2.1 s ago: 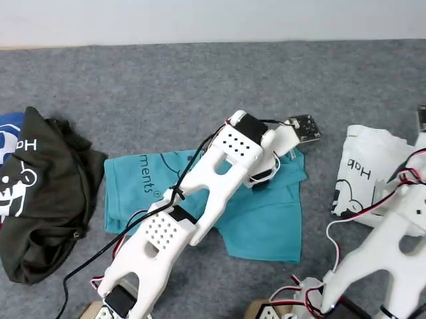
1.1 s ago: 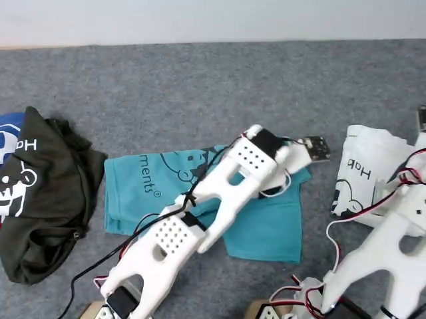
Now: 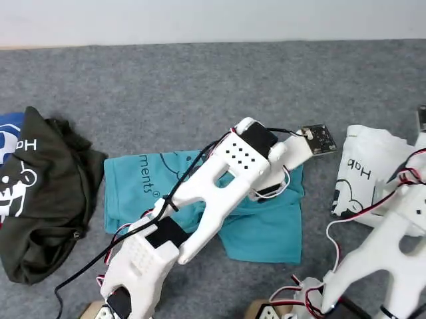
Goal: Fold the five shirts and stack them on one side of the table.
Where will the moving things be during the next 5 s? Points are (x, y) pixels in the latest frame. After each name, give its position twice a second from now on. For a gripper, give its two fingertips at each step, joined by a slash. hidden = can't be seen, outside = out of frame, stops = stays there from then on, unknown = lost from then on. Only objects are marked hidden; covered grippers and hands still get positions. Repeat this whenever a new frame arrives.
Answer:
teal printed shirt: (208, 196) (208, 196) (208, 196) (206, 193) (206, 192) (200, 188) stops
left gripper: (259, 197)/(255, 193) (276, 247)/(272, 243) (269, 259)/(266, 255) (291, 239)/(288, 235) (288, 235)/(285, 231) (251, 179)/(247, 175) (243, 176)/(239, 173) (199, 168)/(194, 165) (131, 156)/(124, 154) (68, 164)/(60, 164) (56, 182)/(49, 182)
right gripper: (395, 209)/(389, 207) (395, 209)/(389, 207) (395, 209)/(389, 207) (394, 209)/(388, 207) (394, 209)/(388, 207) (394, 209)/(388, 207) (394, 209)/(388, 207) (366, 200)/(360, 198) (319, 185)/(313, 184) (273, 177)/(267, 177) (271, 191)/(265, 191)

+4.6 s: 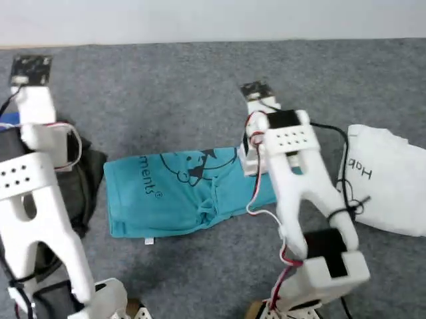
left gripper: (57, 172)/(49, 172) (55, 184)/(49, 184) (54, 181)/(47, 181) (54, 181)/(47, 181) (50, 182)/(43, 182) (81, 196)/(72, 194) (112, 210)/(101, 206) (143, 224)/(130, 219) (138, 220)/(123, 214) (133, 216)/(116, 208) (137, 205)/(119, 197)
right gripper: (264, 177)/(258, 177) (273, 194)/(267, 194) (266, 188)/(260, 189) (219, 197)/(214, 199) (217, 224)/(212, 226) (227, 216)/(222, 218) (238, 209)/(232, 210) (248, 201)/(242, 203) stops

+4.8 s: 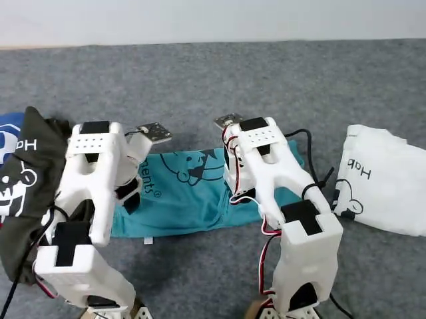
left gripper: (130, 213)/(112, 205) (148, 192)/(131, 184) (151, 188)/(135, 180) (134, 208)/(116, 201) (132, 215)/(110, 207) (128, 208)/(113, 203) (128, 223)/(118, 217) (127, 231)/(115, 224) (123, 230)/(107, 222) (131, 218)/(118, 212) (133, 207)/(124, 202)

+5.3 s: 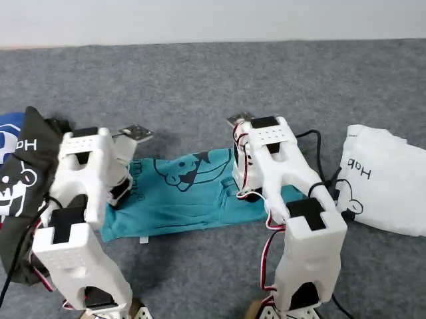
teal printed shirt: (202, 191) (202, 191) (204, 189) (206, 188) (205, 187) (205, 187) (205, 187) (205, 187) (205, 187) (214, 186) (224, 184)
left gripper: (114, 208)/(105, 203) (111, 183)/(101, 179) (114, 170)/(104, 167) (108, 178)/(96, 173) (100, 182)/(87, 176) (109, 189)/(92, 183) (124, 201)/(98, 196) (123, 203)/(103, 198) (120, 205)/(111, 202) (152, 195)/(145, 192) (187, 184)/(181, 181)
right gripper: (256, 200)/(250, 201) (254, 178)/(248, 179) (261, 158)/(255, 159) (267, 155)/(261, 156) (267, 150)/(261, 152) (283, 150)/(277, 151) (312, 161)/(306, 161) (319, 168)/(313, 167) (319, 168)/(313, 167) (334, 174)/(328, 173) (350, 181)/(344, 179)

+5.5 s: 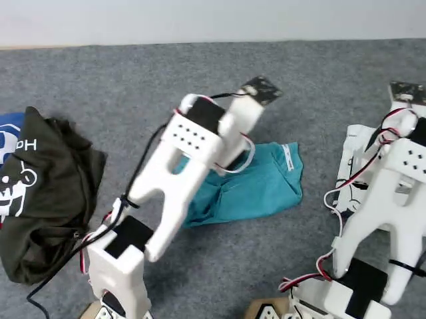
teal printed shirt: (234, 182) (246, 180) (251, 179) (249, 180) (248, 181) (249, 181) stops
left gripper: (224, 173)/(219, 169) (254, 170)/(249, 166) (278, 169)/(274, 165) (288, 167)/(276, 158) (210, 149)/(198, 144) (134, 155)/(122, 153) (101, 158)/(89, 157) stops
right gripper: (367, 188)/(361, 186) (367, 188)/(361, 186) (367, 188)/(361, 186) (367, 188)/(361, 186) (314, 175)/(308, 174) (262, 179)/(256, 180) (263, 194)/(257, 196) (285, 187)/(279, 188) (278, 191)/(272, 192) (263, 200)/(257, 202) (244, 199)/(239, 201)

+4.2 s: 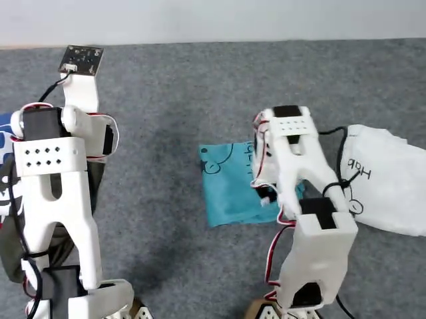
teal printed shirt: (252, 181) (252, 182) (252, 182) (251, 184) (252, 184) (255, 181) (254, 181) (254, 181) (254, 181) (252, 178) (249, 172)
right gripper: (274, 201)/(268, 202) (255, 200)/(250, 201) (237, 199)/(231, 201) (236, 182)/(230, 184) (259, 161)/(253, 162) (292, 146)/(286, 147) (287, 146)/(277, 146) (299, 167)/(272, 162) (306, 176)/(269, 166) (297, 170)/(267, 163) (277, 155)/(266, 153)

